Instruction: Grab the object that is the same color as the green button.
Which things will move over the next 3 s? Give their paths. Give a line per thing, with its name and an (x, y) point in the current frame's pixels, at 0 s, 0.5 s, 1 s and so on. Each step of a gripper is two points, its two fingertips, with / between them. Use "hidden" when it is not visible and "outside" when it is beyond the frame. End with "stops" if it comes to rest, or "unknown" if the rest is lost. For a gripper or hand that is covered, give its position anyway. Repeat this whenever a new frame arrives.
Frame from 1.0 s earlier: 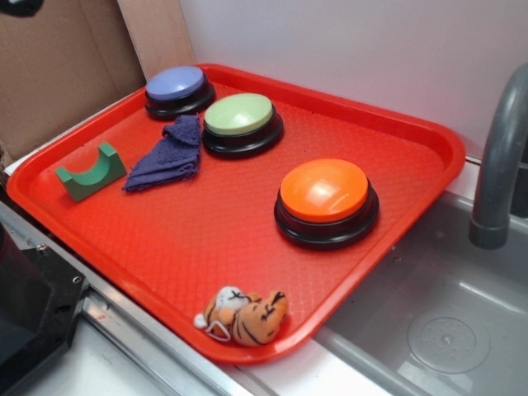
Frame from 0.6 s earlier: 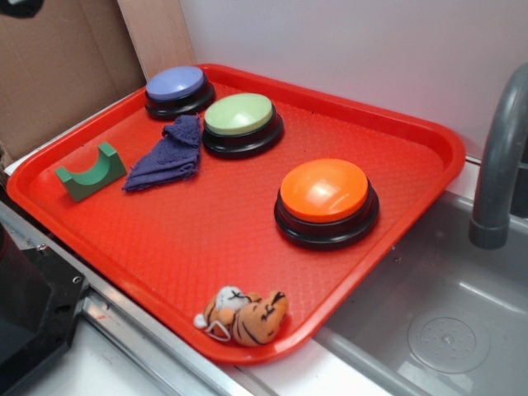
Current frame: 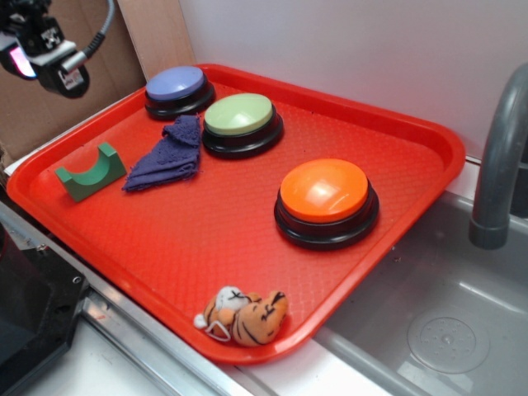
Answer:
green arch block: (92, 175) (92, 175) (92, 175) (92, 175) (88, 164) (86, 129) (104, 87)
robot's right gripper: (44, 78)/(81, 92) (70, 111)/(103, 129) (97, 138)/(126, 157) (103, 169)/(130, 190) (104, 169)/(126, 183) (94, 120)/(123, 128) (146, 84)/(181, 91)

